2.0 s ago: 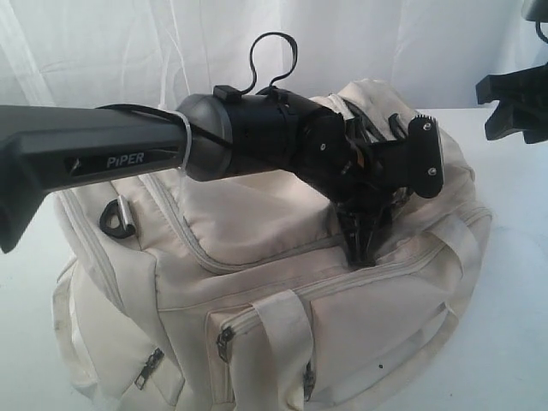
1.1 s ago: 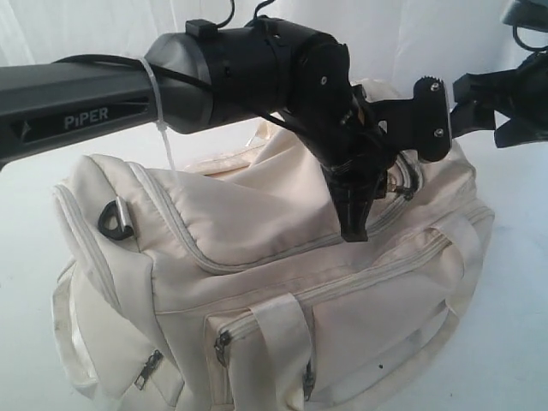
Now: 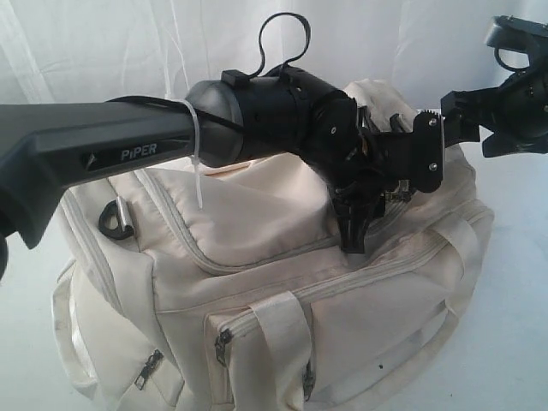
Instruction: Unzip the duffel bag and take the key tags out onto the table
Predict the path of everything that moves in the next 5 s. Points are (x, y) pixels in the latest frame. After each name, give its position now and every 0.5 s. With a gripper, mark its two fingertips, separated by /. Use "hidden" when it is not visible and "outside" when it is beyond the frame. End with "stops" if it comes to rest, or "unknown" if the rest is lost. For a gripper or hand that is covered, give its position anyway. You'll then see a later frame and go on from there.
robot's left gripper: (380, 181)/(384, 216) (377, 199)/(378, 204) (372, 198)/(373, 203) (376, 190)/(376, 195) (382, 203)/(383, 208) (372, 211)/(373, 216) (349, 230)/(349, 235) (325, 229)/(326, 234) (318, 187)/(320, 193) (280, 217)/(281, 222) (229, 230)/(230, 236)
robot's right gripper: (432, 144)/(479, 152) (432, 143)/(479, 151) (432, 143)/(479, 151) (422, 152)/(467, 163) (429, 159)/(434, 160) (428, 158)/(433, 160) (430, 161)/(435, 162) (446, 158)/(452, 160) stops

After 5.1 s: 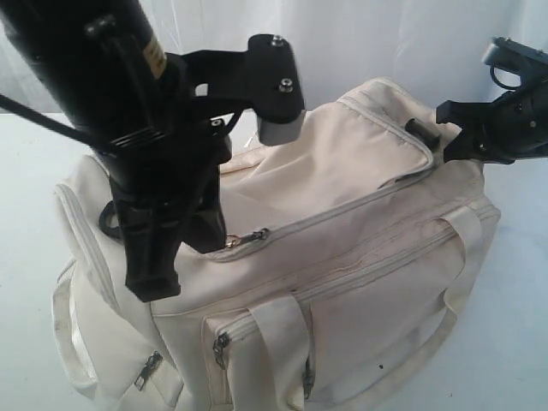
robot's left gripper: (212, 236)/(213, 243) (173, 235)/(174, 242) (185, 244)/(186, 251) (195, 249)/(196, 256) (201, 253)/(203, 259) (203, 253)/(205, 259) (203, 256)/(205, 263) (191, 267)/(192, 274) (152, 284)/(154, 291) (118, 244)/(120, 251) (141, 245)/(142, 252)
robot's right gripper: (446, 159)/(451, 160) (443, 159)/(449, 161) (422, 109)/(468, 115) (332, 187)/(332, 136) (347, 233)/(333, 178) (310, 244)/(298, 188) (306, 236)/(305, 232) (310, 244)/(309, 240) (309, 246)/(308, 242) (303, 246)/(302, 242) (305, 245)/(304, 241)

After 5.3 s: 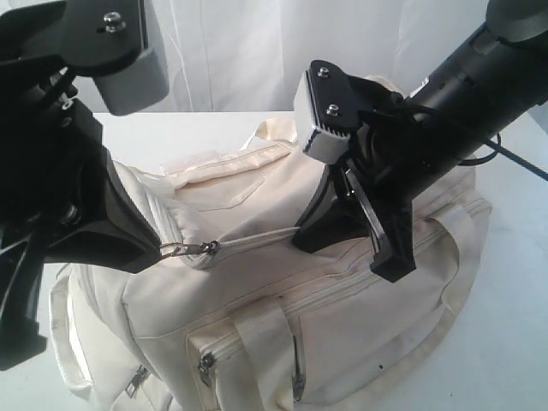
robot's left gripper: (139, 247)/(141, 255) (152, 280)/(153, 287) (187, 284)/(189, 292) (192, 279)/(194, 286) (193, 279)/(195, 286) (193, 279)/(195, 286) (194, 279)/(196, 286) (189, 287)/(191, 293) (141, 269)/(144, 275) (112, 220)/(116, 226) (108, 214)/(112, 220)
robot's right gripper: (306, 245)/(305, 241) (307, 244)/(307, 222) (306, 175)/(314, 137) (284, 236)/(287, 188) (280, 246)/(281, 191) (279, 249)/(280, 193) (269, 275)/(265, 219) (265, 254)/(265, 250) (285, 247)/(285, 243) (285, 244)/(284, 241) (280, 243)/(280, 239)

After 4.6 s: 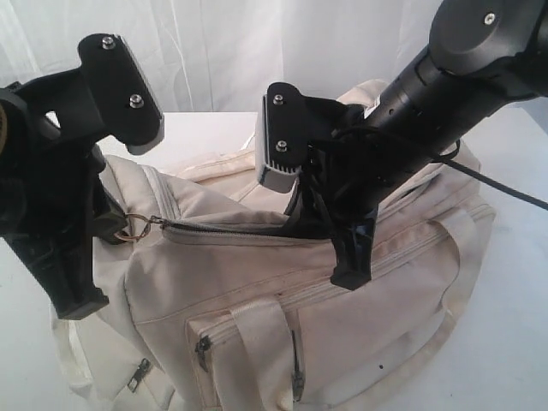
robot's left gripper: (109, 213)/(112, 218) (116, 233)/(119, 238) (121, 244)/(124, 249) (127, 244)/(129, 249) (115, 205)/(119, 209) (65, 144)/(69, 147) (137, 228)/(140, 231) (162, 202)/(177, 259) (180, 200)/(193, 259) (198, 205)/(212, 261) (197, 249)/(199, 255)
robot's right gripper: (283, 244)/(283, 241) (278, 241)/(278, 235) (271, 227)/(287, 166) (220, 274)/(230, 237) (228, 271)/(229, 266) (239, 293)/(240, 288) (239, 293)/(241, 288) (239, 301)/(245, 288) (238, 297)/(247, 287) (233, 295)/(245, 287) (233, 294)/(244, 287)

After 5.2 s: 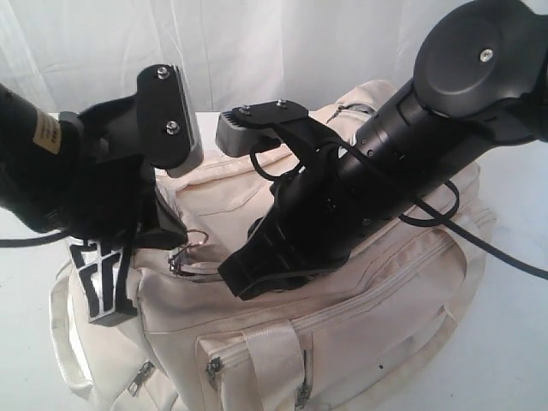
robot's left gripper: (178, 231)/(180, 237) (126, 194)/(128, 199) (124, 147)/(127, 151) (107, 127)/(111, 131) (97, 98)/(100, 101) (107, 114)/(110, 117) (109, 107)/(112, 110) (52, 103)/(100, 169) (41, 131)/(88, 201) (127, 182)/(135, 270) (204, 159)/(177, 254)
robot's right gripper: (233, 294)/(244, 287) (232, 295)/(243, 287) (232, 299)/(244, 292) (235, 295)/(239, 292) (232, 279)/(235, 277) (248, 261)/(250, 259) (247, 254)/(250, 253) (263, 287)/(265, 285) (256, 294)/(275, 277) (241, 240)/(283, 200) (304, 187)/(349, 144)

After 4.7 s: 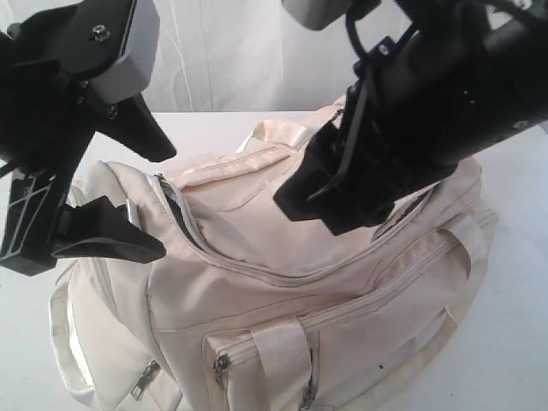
cream duffel bag: (270, 262) (270, 262) (270, 262) (270, 260) (268, 235) (266, 237) (267, 244) (268, 250) stops
bunch of colourful key tags: hidden hidden hidden hidden (288, 225) (288, 225) (288, 225) (288, 225) (288, 225) (275, 215) (258, 202)
robot's left gripper: (168, 155)/(165, 250) (215, 186)/(193, 249) (225, 193)/(203, 252) (227, 185)/(226, 193) (113, 72)/(119, 75) (65, 128)/(72, 128) (16, 119)/(74, 129) outside outside outside outside
robot's right gripper: (282, 205)/(324, 162) (308, 194)/(352, 150) (315, 197)/(359, 151) (318, 196)/(361, 150) (339, 186)/(383, 141) (339, 190)/(385, 148) (337, 189)/(384, 148) (300, 160)/(347, 131) (234, 200)/(283, 175) (230, 244)/(274, 224) (245, 168)/(265, 159)

